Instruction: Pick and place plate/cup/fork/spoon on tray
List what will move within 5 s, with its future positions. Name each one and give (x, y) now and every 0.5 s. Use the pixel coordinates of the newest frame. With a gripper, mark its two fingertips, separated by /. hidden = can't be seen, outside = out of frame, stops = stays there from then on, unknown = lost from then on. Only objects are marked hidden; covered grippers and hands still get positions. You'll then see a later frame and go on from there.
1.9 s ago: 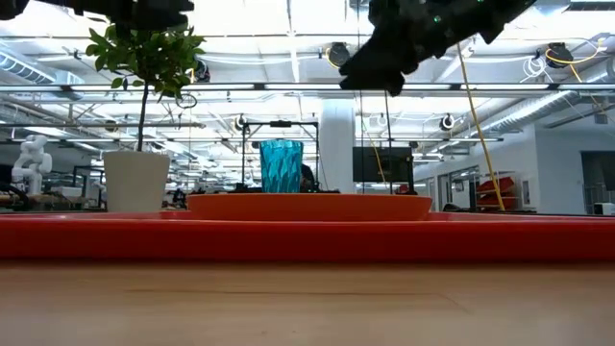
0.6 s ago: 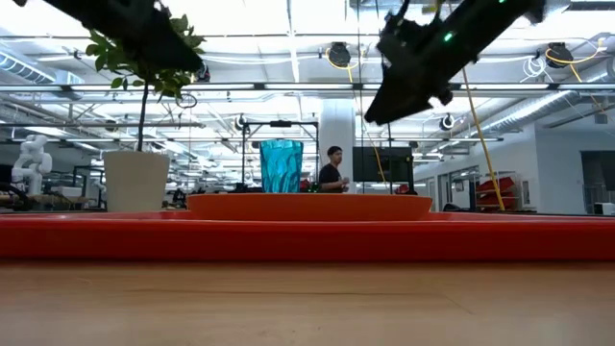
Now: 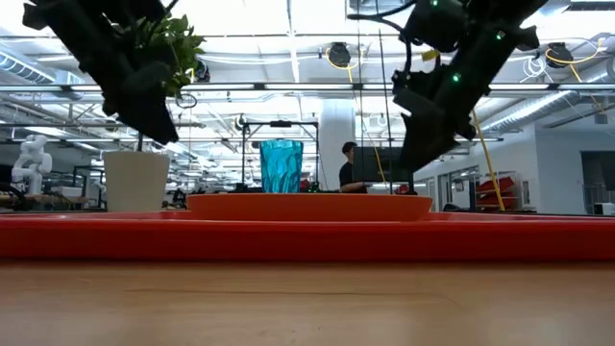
robot's left gripper: (170, 144)/(179, 141) (211, 99)/(222, 98) (229, 94)/(233, 98) (246, 91)/(243, 91) (241, 131)/(234, 135) (258, 115)/(252, 117) (271, 117)/(266, 115) (269, 118)/(265, 116) (270, 125)/(266, 124) (271, 131)/(267, 131) (271, 132)/(266, 131)
robot's right gripper: (399, 170)/(409, 171) (393, 168)/(403, 169) (392, 169)/(400, 170) (384, 164)/(392, 166) (386, 166)/(393, 167) (385, 166)/(392, 168) (385, 167)/(392, 167) (378, 161)/(385, 162) stops

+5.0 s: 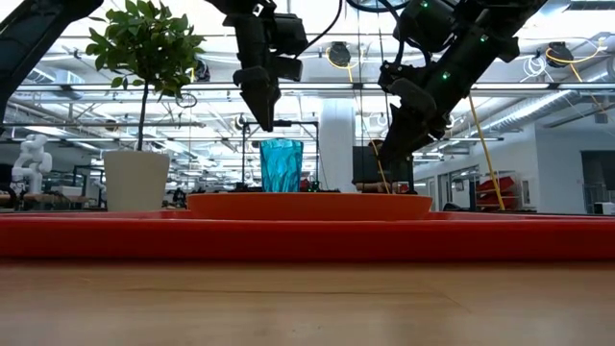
blue translucent cup: (282, 176) (281, 175) (280, 175) (276, 174) (273, 166) (290, 140) (317, 126) (339, 129) (360, 134) (381, 133) (379, 128)
robot's left gripper: (271, 132)/(266, 131) (268, 135)/(263, 135) (265, 155)/(259, 156) (264, 153)/(264, 154) (257, 153)/(257, 153) (273, 115)/(273, 115) (297, 99)/(297, 99) (315, 78)/(314, 78) (340, 86)/(340, 86) (358, 103)/(358, 104) (354, 98)/(353, 98)
robot's right gripper: (378, 161)/(384, 163) (378, 161)/(384, 163) (378, 161)/(384, 163) (378, 161)/(384, 163) (368, 152)/(375, 154) (378, 153)/(385, 153) (463, 130)/(473, 131) (466, 138)/(477, 142) (484, 145)/(493, 149) (493, 134)/(503, 139) (466, 117)/(473, 123)

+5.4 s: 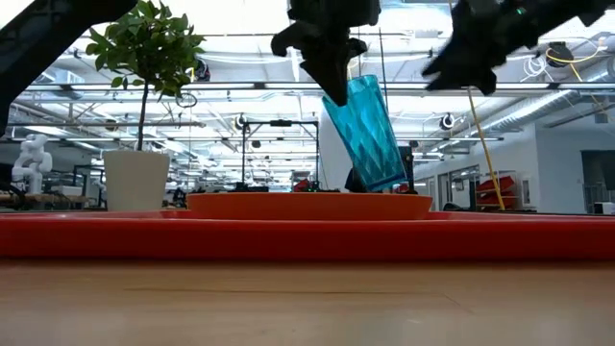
blue translucent cup: (365, 133) (339, 143) (304, 159) (284, 169) (291, 169) (310, 164) (316, 169) (315, 172) (312, 173) stops
robot's left gripper: (342, 103)/(342, 103) (319, 119)/(319, 119) (289, 136)/(289, 136) (274, 146)/(274, 146) (283, 144)/(282, 144) (304, 139)/(303, 139) (308, 139)/(307, 139) (305, 139)/(303, 140) (305, 134)/(303, 135) (305, 85)/(304, 86) (308, 1)/outside
robot's right gripper: (420, 73)/(424, 86) (408, 74)/(412, 89) (409, 113)/(415, 124) (409, 114)/(415, 125) (407, 112)/(413, 123) (406, 110)/(412, 121) (406, 110)/(412, 121) (406, 110)/(412, 121) (407, 112)/(412, 122) (406, 113)/(413, 123) (379, 106)/(383, 112)

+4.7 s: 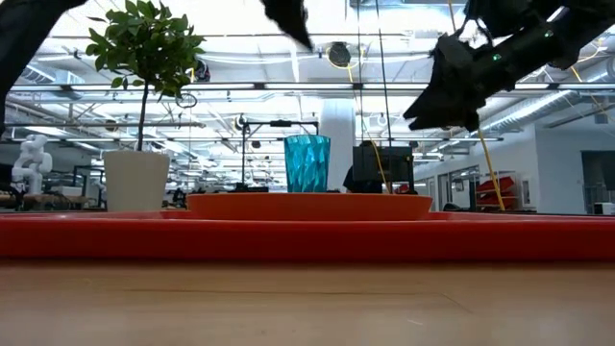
blue translucent cup: (307, 174) (307, 174) (307, 174) (307, 174) (307, 174) (307, 174) (307, 174) (329, 162) (351, 150) (378, 132) (408, 133)
robot's left gripper: (312, 47)/(311, 46) outside (263, 26)/(261, 22) (276, 29)/(276, 25) (276, 46)/(276, 42) (259, 58)/(259, 55) (239, 44)/(239, 40) (232, 44)/(232, 40) stops
robot's right gripper: (403, 118)/(408, 128) (356, 77)/(358, 81) (342, 122)/(337, 121) (339, 111)/(335, 111) (335, 126)/(330, 126) (319, 134)/(315, 135) (325, 142)/(322, 143) (324, 151)/(321, 151) (347, 139)/(347, 139) (395, 96)/(395, 96) (404, 85)/(404, 85)

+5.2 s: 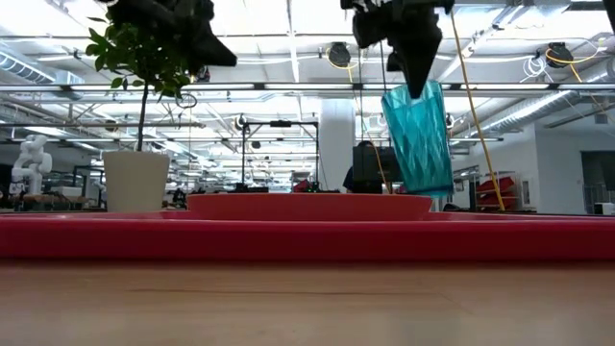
blue translucent cup: (420, 139) (420, 152) (421, 163) (415, 162) (415, 163) (418, 164) stops
robot's left gripper: (237, 64)/(237, 60) (250, 58)/(250, 55) (258, 42)/(257, 39) (258, 43)/(257, 40) (258, 43)/(257, 40) (258, 44)/(256, 41) (258, 44)/(257, 41) (258, 42)/(257, 38) (266, 32)/(266, 26) (261, 48)/(261, 44) (261, 47)/(261, 43)
robot's right gripper: (419, 98)/(419, 98) (424, 117)/(424, 117) (417, 125)/(417, 125) (415, 122)/(415, 123) (415, 121)/(415, 125) (429, 140)/(427, 144) (421, 117)/(420, 122) (458, 71)/(458, 77) (557, 54)/(564, 61) outside outside

